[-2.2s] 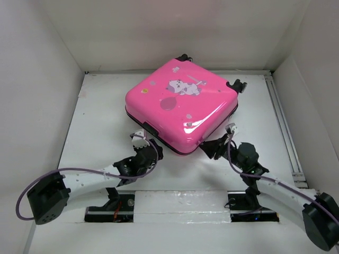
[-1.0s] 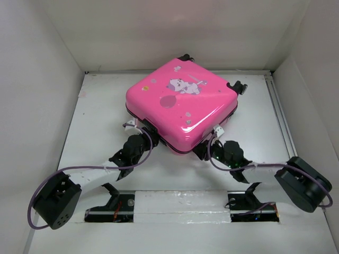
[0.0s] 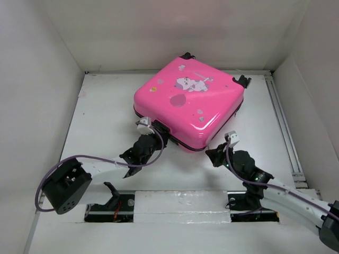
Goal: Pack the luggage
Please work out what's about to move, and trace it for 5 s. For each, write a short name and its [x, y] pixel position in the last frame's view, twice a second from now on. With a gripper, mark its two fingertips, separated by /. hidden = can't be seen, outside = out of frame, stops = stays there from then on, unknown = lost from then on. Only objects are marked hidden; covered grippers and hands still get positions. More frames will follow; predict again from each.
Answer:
pink hard-shell suitcase: [189, 103] [194, 102] [196, 101] [198, 101] [199, 101] [201, 104] [208, 107] [211, 108] [212, 108] [212, 108] [207, 107]
robot's left gripper: [167, 135]/[169, 134] [175, 135]/[176, 135] [177, 135]/[179, 134] [150, 126]/[165, 121] [126, 93]/[137, 82] [151, 81]/[162, 74] [163, 91]/[174, 89] [193, 117]/[200, 120] [157, 98]/[168, 93] [152, 95]/[163, 88] [153, 104]/[163, 97]
robot's right gripper: [205, 151]/[205, 151] [192, 158]/[192, 158] [183, 151]/[183, 151] [184, 151]/[184, 151] [187, 153]/[187, 153] [193, 158]/[193, 158] [210, 165]/[210, 165] [174, 164]/[174, 164] [184, 156]/[184, 156] [253, 110]/[264, 116] [252, 114]/[258, 118]

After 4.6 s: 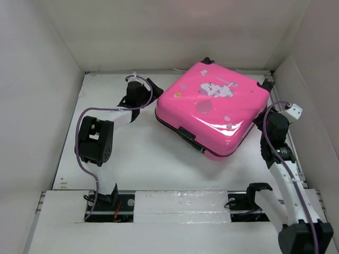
pink hard-shell suitcase: [212, 108] [205, 106] [192, 101] [191, 102] [191, 102] [191, 102] [191, 101] [190, 100] [192, 102] [194, 102] [196, 101]
robot's left gripper: [151, 98]/[163, 91] [149, 111]/[160, 103] [139, 127]/[150, 119] [135, 118]/[145, 111] [142, 127]/[144, 125] [147, 132]/[149, 131] [150, 132]/[151, 131] [151, 133]/[152, 132] [152, 132]/[153, 131] [151, 130]/[153, 129] [140, 125]/[154, 118]
robot's right gripper: [261, 113]/[271, 120] [248, 109]/[254, 111] [232, 88]/[239, 89] [227, 108]/[227, 108] [217, 138]/[220, 138] [214, 137]/[218, 136] [217, 134]/[217, 134] [215, 138]/[215, 138] [188, 147]/[188, 147] [169, 144]/[169, 144] [177, 160]/[177, 160]

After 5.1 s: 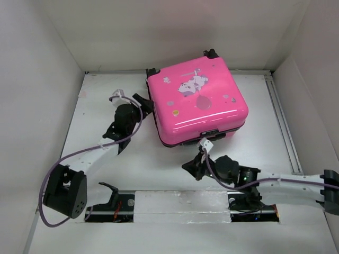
pink hard-shell suitcase: [196, 101] [196, 101] [196, 101] [196, 103] [192, 107] [187, 111] [187, 111] [187, 111] [186, 110] [185, 109] [184, 109]
robot's left gripper: [139, 110]/[152, 101] [141, 81]/[148, 68] [151, 78]/[154, 66] [150, 72]/[150, 65] [128, 98]/[128, 91] [125, 103]/[127, 95] [124, 104]/[127, 94] [131, 103]/[133, 93] [130, 100]/[131, 91] [122, 77]/[123, 69] [121, 97]/[122, 89]
robot's right gripper: [182, 165]/[182, 165] [188, 169]/[188, 169] [187, 169]/[190, 166] [189, 163]/[195, 159] [200, 152]/[206, 149] [203, 156]/[208, 154] [203, 156]/[208, 154] [202, 156]/[208, 153] [202, 155]/[208, 152] stops

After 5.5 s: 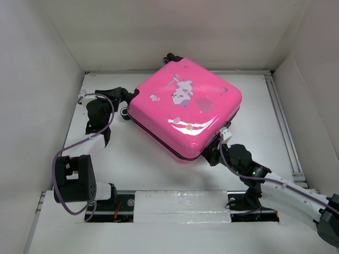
pink hard-shell suitcase: [183, 108] [183, 109] [182, 109] [172, 112] [182, 102] [185, 101] [185, 98] [192, 101] [208, 101] [214, 102] [215, 107]
robot's left gripper: [119, 95]/[121, 88] [121, 99]/[122, 91] [119, 93]/[121, 85] [108, 97]/[109, 90] [121, 104]/[124, 98] [124, 112]/[128, 105] [128, 110]/[131, 105] [131, 114]/[136, 109] [153, 120]/[159, 116] [160, 125]/[166, 123] [145, 101]/[158, 91]
robot's right gripper: [200, 151]/[200, 151] [195, 161]/[195, 161] [188, 163]/[188, 163] [170, 167]/[170, 167] [209, 144]/[209, 144] [209, 150]/[209, 150] [217, 133]/[217, 133] [204, 147]/[204, 147] [175, 141]/[175, 141] [174, 140]/[174, 140] [184, 150]/[184, 150]

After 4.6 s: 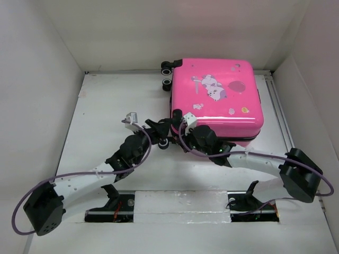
pink hard-shell suitcase: [215, 102] [216, 107] [216, 108] [216, 108] [212, 107] [204, 104] [203, 100] [204, 100] [206, 103] [207, 108] [201, 111]
robot's left gripper: [159, 126]/[170, 122] [144, 97]/[155, 87] [153, 87]/[160, 79] [159, 85]/[164, 80] [160, 83]/[164, 79] [147, 113]/[147, 112] [147, 105]/[155, 100] [156, 115]/[165, 112] [170, 123]/[175, 122] [194, 143]/[198, 144] [187, 139]/[201, 142]
robot's right gripper: [175, 141]/[175, 141] [185, 151]/[185, 151] [188, 154]/[188, 154] [187, 154]/[187, 154] [187, 152]/[187, 152] [190, 130]/[190, 130] [195, 140]/[195, 140] [219, 133]/[230, 133] [256, 102]/[270, 110] [242, 78]/[253, 82] [204, 76]/[214, 75]

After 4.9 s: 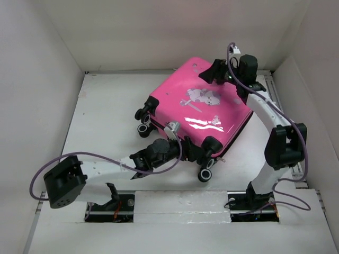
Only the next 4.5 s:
pink hard-shell suitcase: [201, 111] [201, 111] [201, 111] [201, 111] [200, 111] [198, 111] [197, 111] [196, 111] [194, 110] [193, 110]
robot's left gripper: [191, 144]/[204, 148] [143, 112]/[156, 105] [132, 120]/[142, 111] [138, 116]/[147, 110] [139, 113]/[146, 109] [137, 118]/[144, 113] [140, 119]/[146, 114] [142, 118]/[146, 114] [143, 106]/[144, 105] [173, 136]/[188, 143]
robot's right gripper: [201, 74]/[210, 73] [225, 121]/[225, 121] [226, 142]/[229, 142] [223, 144]/[227, 144] [214, 152]/[221, 151] [211, 157]/[217, 155] [208, 161]/[214, 158] [203, 165]/[208, 163] [202, 162]/[208, 159] [201, 161]/[207, 158]

